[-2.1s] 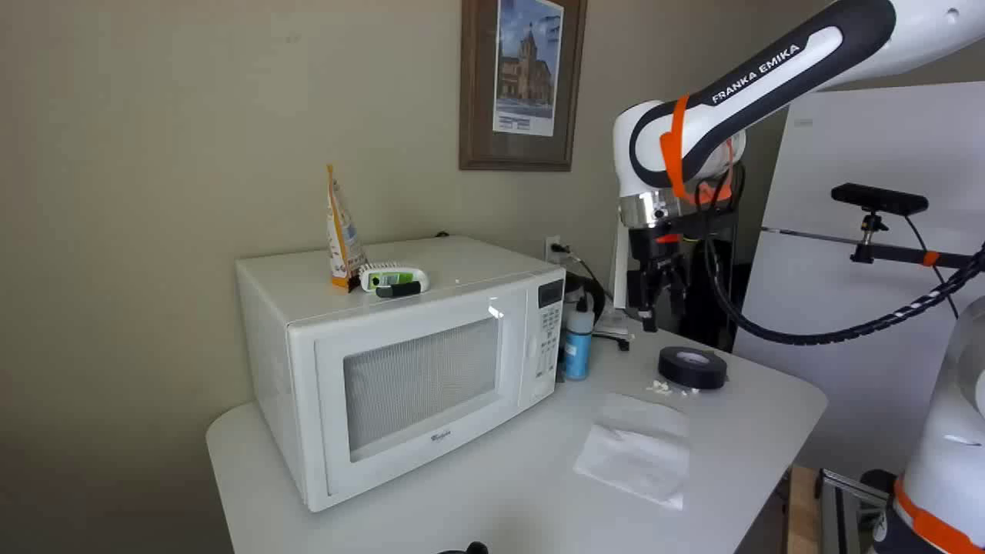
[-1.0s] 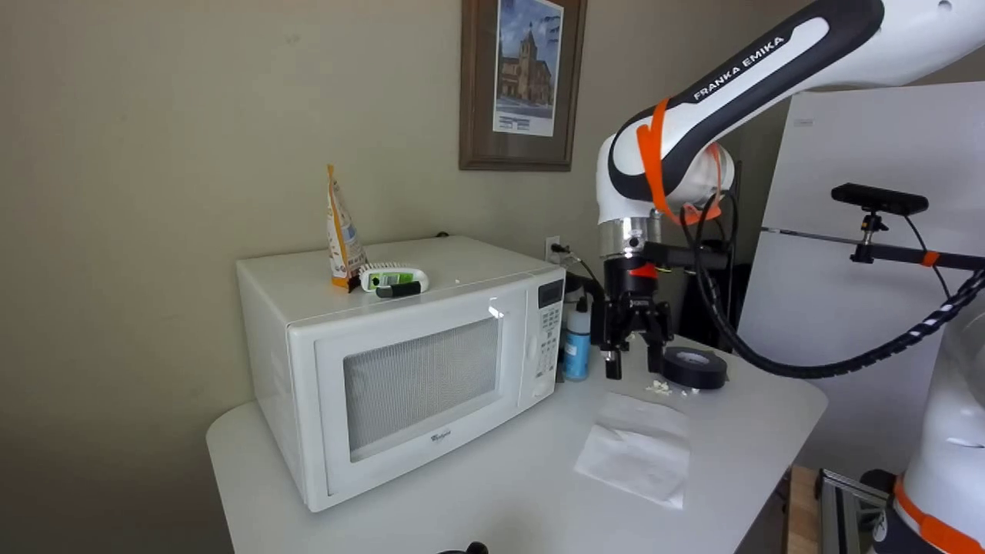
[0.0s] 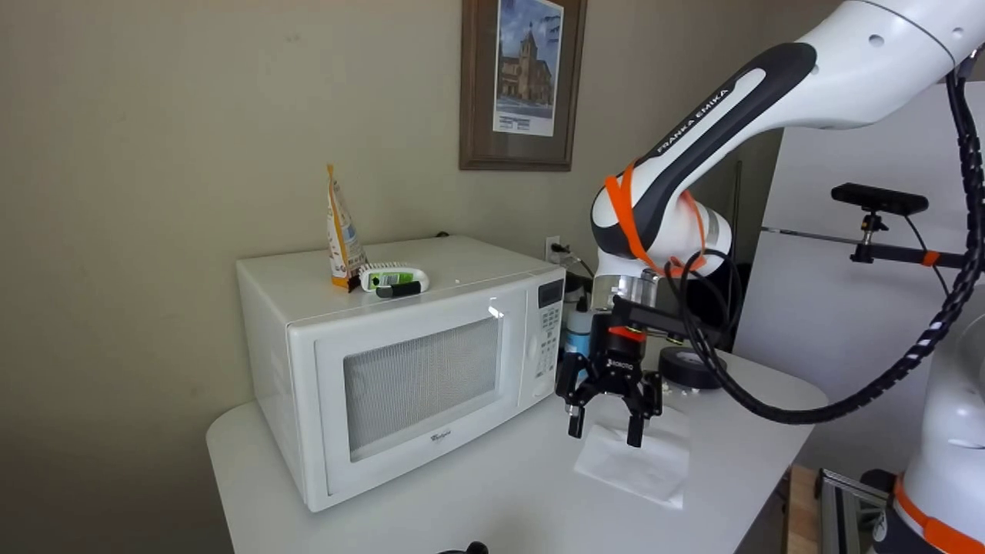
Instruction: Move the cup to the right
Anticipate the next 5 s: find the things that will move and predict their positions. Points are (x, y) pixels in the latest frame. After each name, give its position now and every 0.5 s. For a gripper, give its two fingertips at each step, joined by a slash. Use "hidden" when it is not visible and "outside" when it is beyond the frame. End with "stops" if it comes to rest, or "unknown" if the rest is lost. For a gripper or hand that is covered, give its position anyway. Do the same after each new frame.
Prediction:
gripper: (632, 447)/(578, 440) (632, 447)/(578, 440) (632, 447)/(578, 440) (632, 447)/(578, 440) (632, 447)/(578, 440) (614, 463)/(549, 446) (577, 498)/(509, 466) (559, 532)/(491, 498) (527, 550)/(462, 517) outside/(444, 538) outside

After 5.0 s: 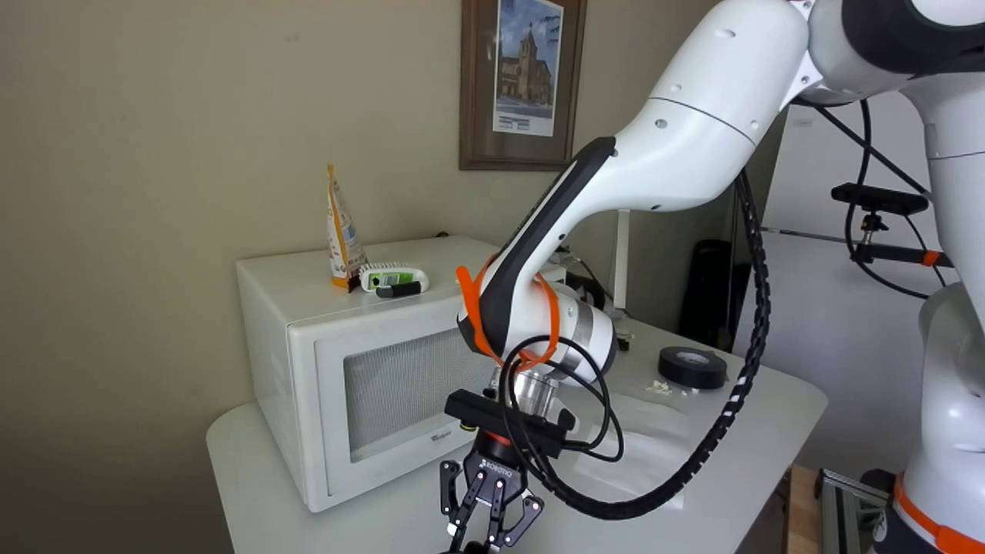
black mug with green interior: (463, 551) (463, 551) (463, 551) (463, 551) (463, 551) (463, 550) (484, 544) (526, 529) (546, 517) (564, 501) (591, 463)
gripper: outside outside outside outside outside outside (512, 524)/(497, 516) (555, 496)/(540, 488) (574, 481)/(561, 473) (594, 469)/(582, 461) (618, 437)/(607, 430)

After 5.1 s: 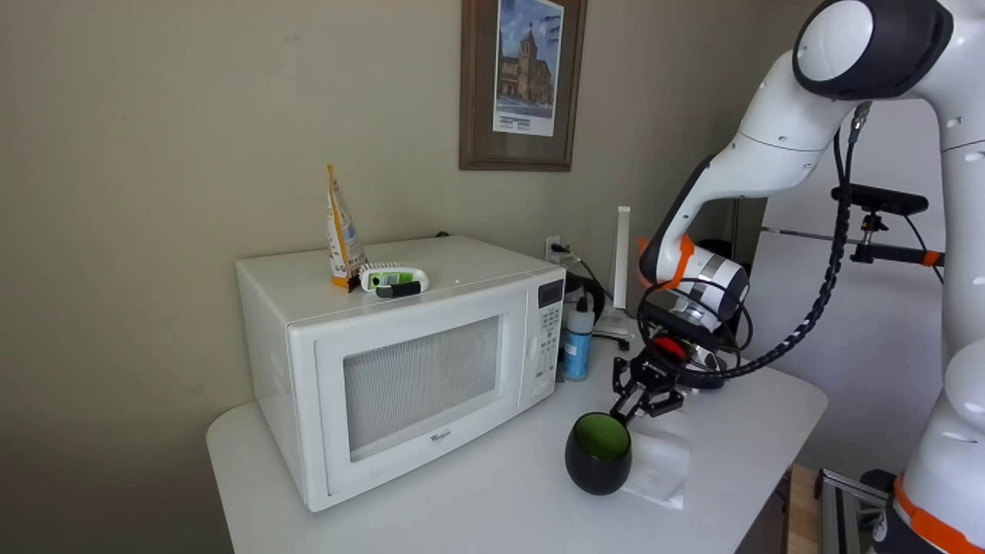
black mug with green interior: (599, 452) (620, 428) (635, 419) (645, 410) (641, 398) (638, 388) (635, 383) (633, 377) stops
white paper napkin: (636, 449) (653, 439) (669, 437) (682, 434) (681, 426) (678, 421) (677, 416) (675, 412) (673, 407) stops
gripper: (625, 427)/(614, 420) (648, 408)/(638, 401) (669, 407)/(661, 400) (677, 403)/(670, 396) (672, 391)/(667, 385) (669, 385)/(666, 380) (667, 382)/(666, 377) (664, 375)/(664, 371) (658, 371)/(659, 367) (650, 368)/(654, 359) (650, 360)/(654, 343)

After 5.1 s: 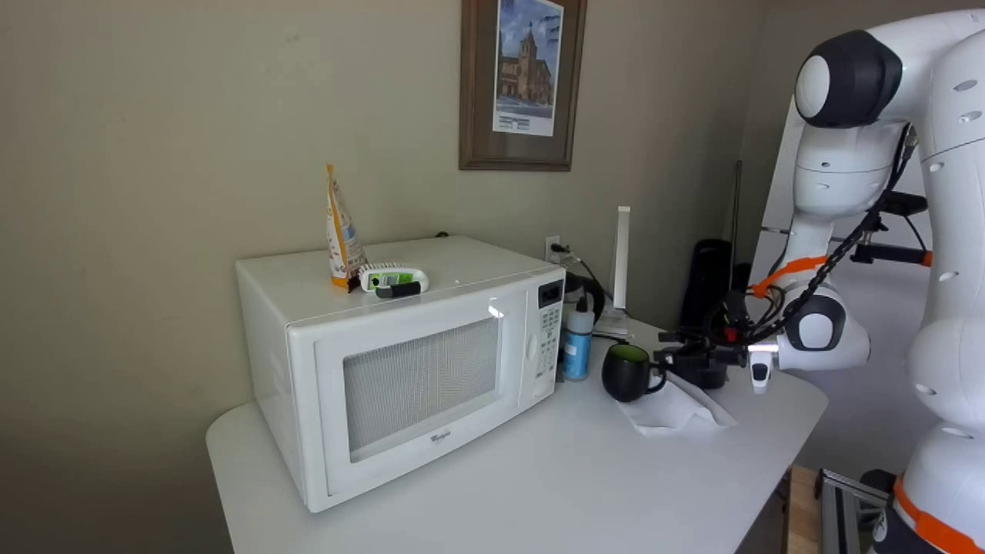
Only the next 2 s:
gripper: (653, 358)/(657, 339) (676, 355)/(673, 328) (714, 348)/(701, 312) (703, 318)/(671, 285) (634, 266)/(619, 239)

